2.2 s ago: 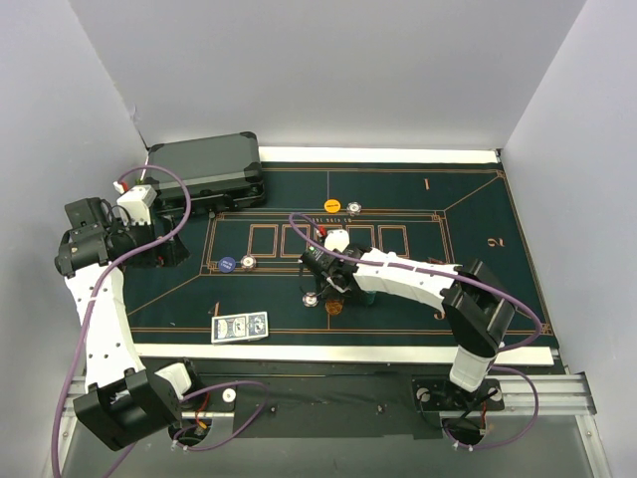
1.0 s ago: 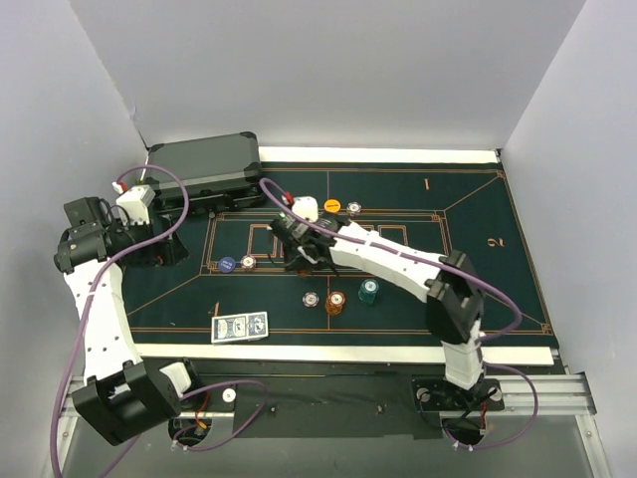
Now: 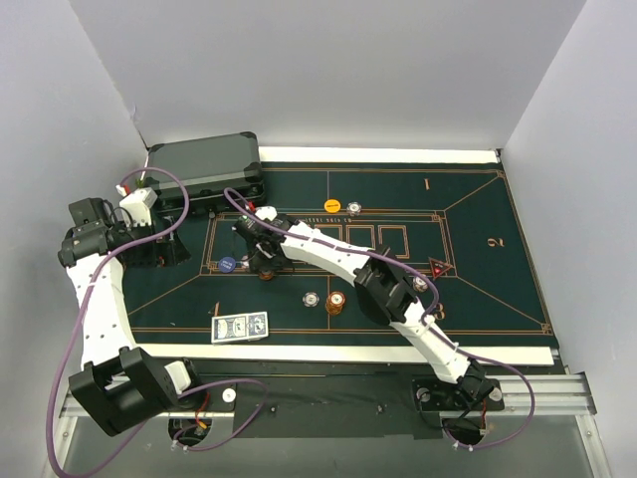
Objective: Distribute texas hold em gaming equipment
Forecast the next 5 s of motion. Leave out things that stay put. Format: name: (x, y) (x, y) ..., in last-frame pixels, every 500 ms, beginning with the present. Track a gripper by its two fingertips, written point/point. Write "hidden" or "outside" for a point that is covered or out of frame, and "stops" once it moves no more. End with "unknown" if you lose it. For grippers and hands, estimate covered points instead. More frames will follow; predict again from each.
orange poker chip stack: (335, 301) (335, 301) (335, 301) (335, 301) (335, 301) (335, 301) (335, 301) (335, 301) (337, 291) (349, 255) (370, 217)
right gripper: (257, 272)/(275, 273) (252, 270)/(281, 270) (258, 255)/(291, 255) (305, 290)/(342, 292) (313, 297)/(349, 299) (316, 300)/(348, 301) (322, 300)/(346, 302) (325, 300)/(345, 302) (328, 290)/(346, 292) (340, 254)/(358, 255) (361, 216)/(379, 217)

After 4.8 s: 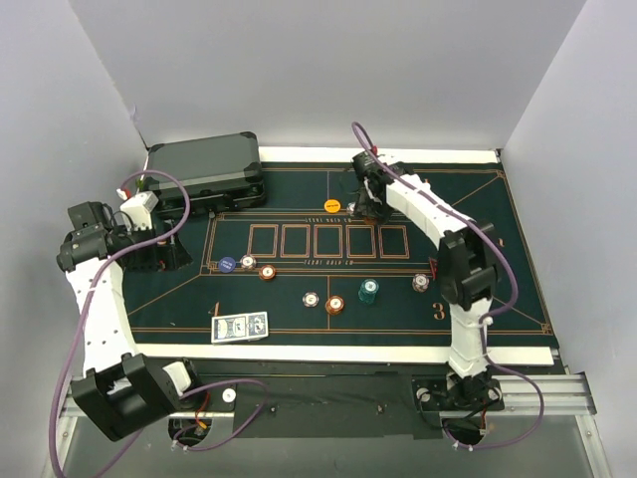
right gripper: (360, 217)/(378, 218) (363, 214)/(381, 215) (364, 211)/(385, 212) (364, 199)/(393, 203) (349, 222)/(384, 227) (315, 293)/(354, 295) (310, 312)/(346, 311) (315, 310)/(345, 309) (322, 307)/(344, 307) (324, 306)/(343, 307) (326, 298)/(344, 300)

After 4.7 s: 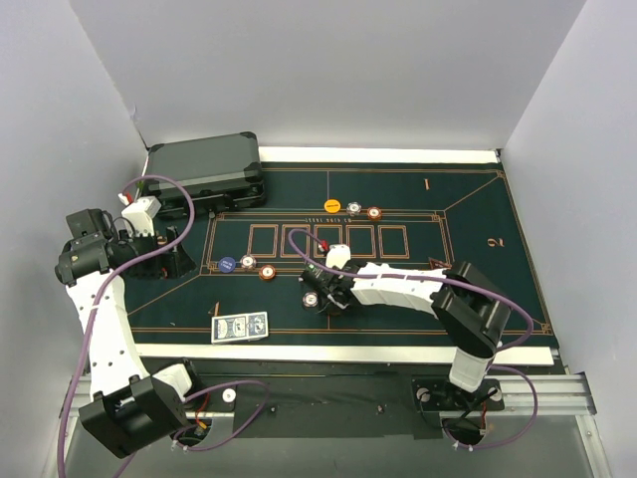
orange poker chip stack: (334, 305) (336, 293) (407, 292) (430, 293) (438, 295) (444, 295) (444, 291) (445, 290) (445, 290) hidden hidden
right gripper: (324, 306)/(343, 307) (327, 292)/(345, 295) (398, 290)/(416, 294) (421, 291)/(439, 296) (429, 292)/(447, 298) (435, 291)/(453, 299) (435, 288)/(454, 295) (414, 273)/(443, 285) (363, 266)/(396, 274) (354, 279)/(384, 283) (357, 284)/(380, 287)

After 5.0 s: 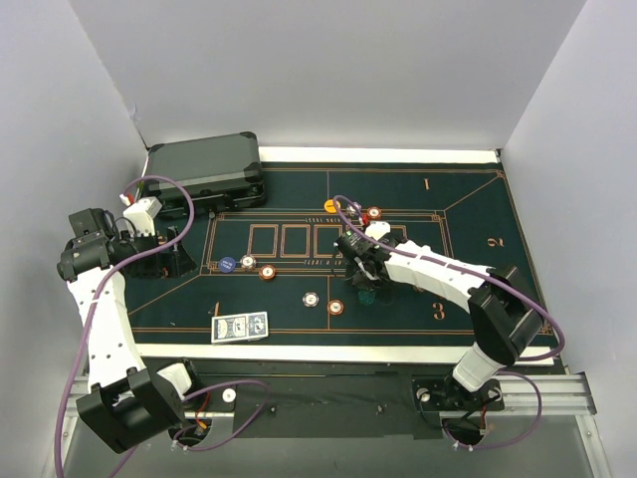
green poker chip stack: (369, 288) (369, 288) (367, 284) (325, 261) (289, 281) (283, 285) stops
right gripper: (357, 285)/(379, 288) (359, 286)/(378, 289) (358, 282)/(377, 285) (315, 260)/(334, 262) (280, 280)/(298, 279) (273, 285)/(293, 283) (268, 282)/(297, 282) (295, 282)/(328, 283) (347, 286)/(379, 290) (356, 287)/(382, 291) (358, 286)/(379, 290)

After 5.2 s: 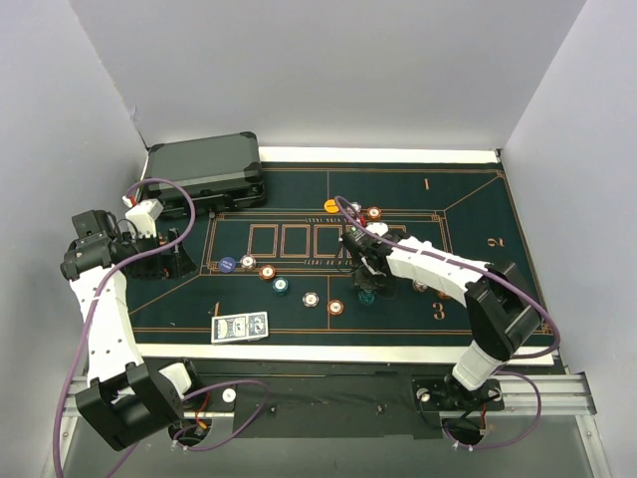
green poker chip stack: (367, 288) (379, 241) (392, 221) (395, 216) stops
green poker chip stack: (366, 295) (366, 295) (366, 295) (366, 295) (366, 295) (366, 295) (366, 295) (366, 295) (367, 292) (384, 292) (413, 303)
right gripper: (358, 286)/(377, 289) (370, 239)/(388, 241) (383, 218)/(401, 220) (385, 211)/(407, 214) (381, 207)/(410, 211) (361, 250)/(396, 257) (350, 291)/(381, 296) (354, 293)/(378, 297) (357, 290)/(377, 294) (375, 289)/(394, 294) (404, 299)/(423, 305)

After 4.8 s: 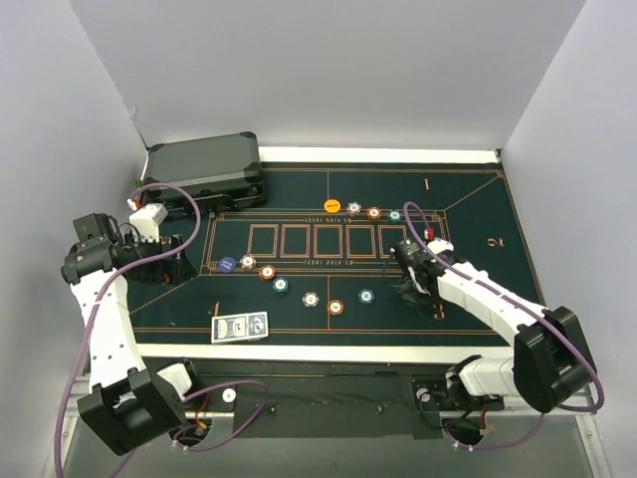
green poker chip stack: (410, 299) (417, 310) (417, 310) (417, 310) (417, 310) (417, 310) (417, 310) (417, 310) (417, 310) hidden hidden
deck of playing cards: (240, 327) (240, 327) (240, 327) (240, 327) (240, 326) (241, 323) (241, 322) (241, 322) (242, 323) (251, 314) (261, 304)
left gripper: (197, 274)/(186, 252) (209, 286)/(201, 262) (228, 319)/(230, 291) (230, 338)/(234, 307) (233, 342)/(239, 308) (234, 339)/(241, 306) (235, 338)/(242, 305) (236, 338)/(242, 305) (237, 339)/(243, 306) (245, 330)/(250, 298) (254, 319)/(259, 288)
right gripper: (401, 295)/(419, 301) (407, 303)/(429, 312) (398, 286)/(431, 306) (391, 278)/(419, 291) (386, 275)/(412, 284) (384, 275)/(409, 283) (381, 275)/(406, 283) (379, 275)/(404, 283) (370, 276)/(395, 284) (346, 271)/(366, 286) (321, 266)/(333, 288)

